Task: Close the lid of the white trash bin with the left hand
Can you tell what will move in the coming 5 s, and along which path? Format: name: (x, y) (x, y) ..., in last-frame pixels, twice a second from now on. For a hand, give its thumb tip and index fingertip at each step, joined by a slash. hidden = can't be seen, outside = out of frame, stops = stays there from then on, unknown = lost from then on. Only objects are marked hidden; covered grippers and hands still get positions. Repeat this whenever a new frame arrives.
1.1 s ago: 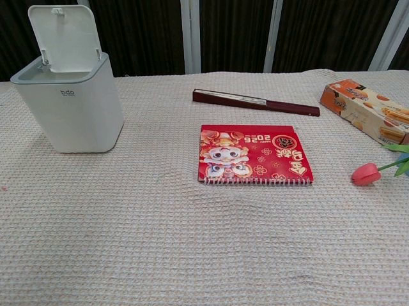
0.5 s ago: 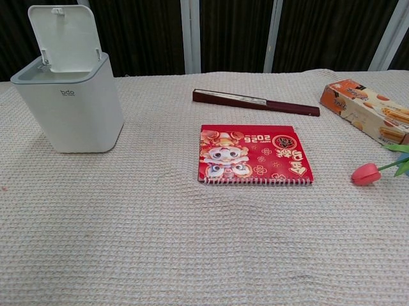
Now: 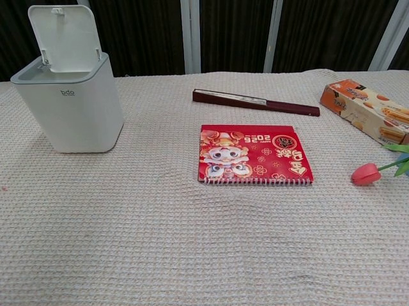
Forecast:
white trash bin lid: (66, 39) (66, 39) (66, 39) (66, 39) (63, 39) (54, 47) (56, 57) (62, 67) stops
left black robot hand: outside outside outside (32, 9)/(54, 8) (29, 11)/(51, 10) (16, 23)/(42, 29) (9, 50)/(42, 51) (22, 69)/(52, 70) (22, 71)/(52, 71) (17, 72)/(49, 70) outside

